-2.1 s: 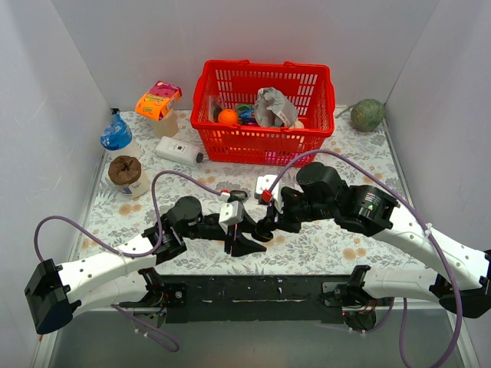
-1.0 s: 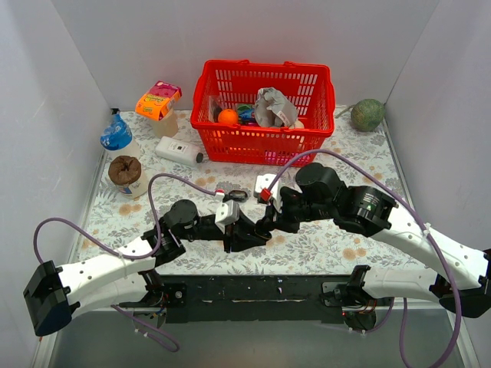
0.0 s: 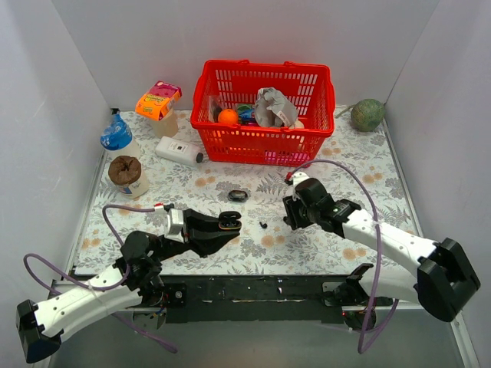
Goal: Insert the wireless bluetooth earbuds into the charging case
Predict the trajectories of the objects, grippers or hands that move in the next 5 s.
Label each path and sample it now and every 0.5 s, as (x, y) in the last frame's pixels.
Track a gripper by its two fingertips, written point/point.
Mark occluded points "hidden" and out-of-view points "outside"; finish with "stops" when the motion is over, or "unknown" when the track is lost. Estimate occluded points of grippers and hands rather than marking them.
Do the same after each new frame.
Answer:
robot's right gripper: (288, 221)/(298, 216) (277, 214)/(289, 209) (277, 216)/(288, 212) (278, 219)/(288, 215) (281, 219)/(286, 217) (279, 219)/(287, 216) (280, 221)/(288, 217) (280, 223)/(287, 218) (279, 222)/(286, 218) (280, 221)/(284, 219) (277, 202)/(280, 200)

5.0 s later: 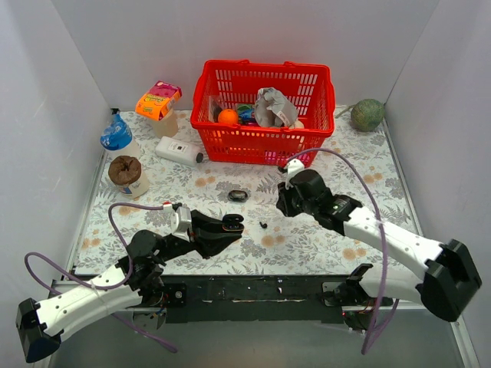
black charging case: (233, 223) (239, 205) (245, 185) (258, 174) (270, 163) stops
robot's left gripper: (239, 225)/(241, 233) (241, 214)/(244, 221) (251, 187)/(255, 194) (266, 165)/(271, 171) (278, 163)/(284, 170) stops
robot's right gripper: (278, 205)/(281, 203) (272, 185)/(275, 183) (271, 172)/(273, 169) (271, 164)/(272, 161) (268, 163)/(270, 159) (268, 162)/(270, 158) (269, 160)/(271, 157) (267, 160)/(269, 157) stops

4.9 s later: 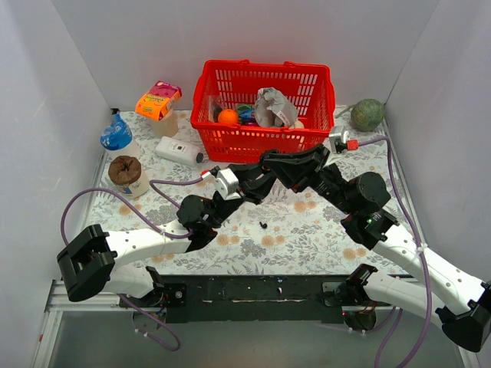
black charging case: (270, 160) (270, 160) (271, 161) (271, 161) (259, 159) (239, 175) (241, 203) (227, 209) (218, 213) stops
black earbud: hidden hidden hidden (260, 204) (275, 244) (275, 245) (275, 245) (275, 245) (275, 245) hidden hidden
robot's left gripper: (277, 161)/(283, 168) (277, 161)/(283, 168) (277, 161)/(283, 168) (277, 161)/(283, 168) (264, 160)/(270, 165) (247, 176)/(252, 183) (244, 209)/(246, 219) (226, 211)/(229, 220) stops
robot's right gripper: (265, 158)/(268, 155) (266, 157)/(268, 155) (267, 158)/(270, 154) (266, 160)/(271, 154) (268, 159)/(275, 153) (289, 176)/(299, 170) (289, 198)/(298, 194) (277, 239)/(285, 232) (282, 249)/(282, 249) (277, 249)/(277, 249) (271, 243)/(271, 243)

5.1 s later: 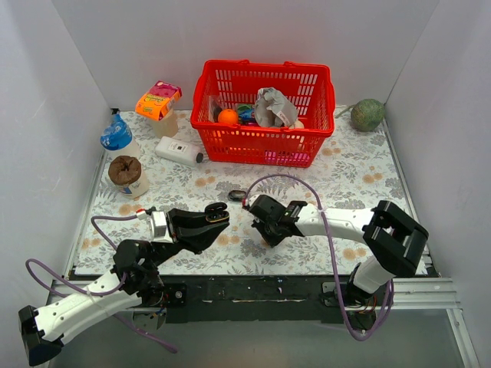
black charging case: (217, 212) (219, 212) (221, 213) (221, 213) (222, 213) (222, 214) (222, 214) (222, 214) (222, 214) (224, 205) (233, 191)
robot's left gripper: (225, 213)/(228, 221) (227, 213)/(230, 221) (229, 214)/(232, 221) (229, 214)/(232, 221) (229, 214)/(232, 222) (230, 214)/(233, 222) (229, 215)/(232, 222) (230, 215)/(232, 222) (230, 215)/(232, 222) (232, 212)/(235, 219) (239, 190)/(244, 198)
robot's right gripper: (270, 241)/(270, 241) (268, 236)/(270, 234) (264, 227)/(276, 218) (267, 233)/(280, 224) (269, 235)/(278, 228) (271, 233)/(277, 230) (270, 234)/(278, 229) (273, 234)/(280, 230) (276, 232)/(278, 231) (269, 199)/(272, 197) (272, 176)/(274, 172)

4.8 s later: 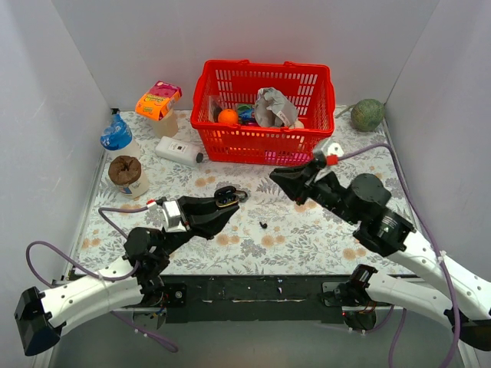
black charging case: (226, 197) (244, 183) (259, 175) (262, 171) (265, 171) (266, 171) (267, 171) (262, 168) (242, 180) (232, 207) (230, 218)
black earbud: hidden hidden hidden hidden hidden hidden (273, 248) (291, 245) (300, 242) stops
robot's left gripper: (234, 197)/(238, 205) (259, 177)/(264, 186) (269, 174)/(273, 183) (271, 171)/(275, 180) (273, 171)/(277, 180) (274, 172)/(278, 180) (275, 172)/(279, 181) (271, 167)/(276, 175) (241, 171)/(247, 177) (241, 211)/(242, 220) (237, 221)/(238, 229)
robot's right gripper: (271, 173)/(273, 170) (266, 178)/(267, 174) (266, 176)/(267, 171) (261, 172)/(262, 168) (260, 168)/(262, 164) (258, 168)/(260, 165) (258, 175)/(263, 164) (259, 176)/(271, 157) (295, 166)/(315, 154) (297, 231)/(307, 229) (302, 249)/(302, 249)

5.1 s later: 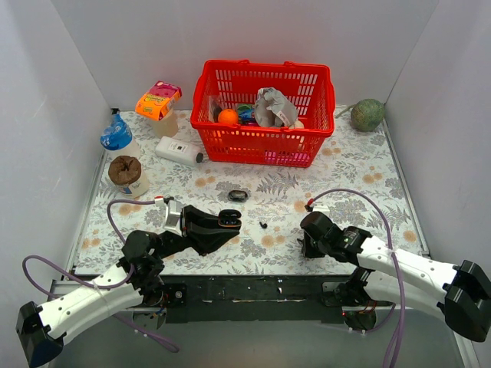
black earbud: (302, 241) (300, 240) (299, 236) (299, 235) (299, 235) (299, 235) (296, 234) (294, 233) stops
robot's right gripper: (303, 250)/(303, 250) (304, 243)/(304, 243) (303, 238)/(305, 237) (291, 227)/(312, 230) (295, 223)/(308, 231) (297, 228)/(308, 235) (298, 230)/(303, 232) (291, 227)/(297, 228) (289, 224)/(302, 226) (289, 232)/(301, 237) (288, 228)/(296, 232)

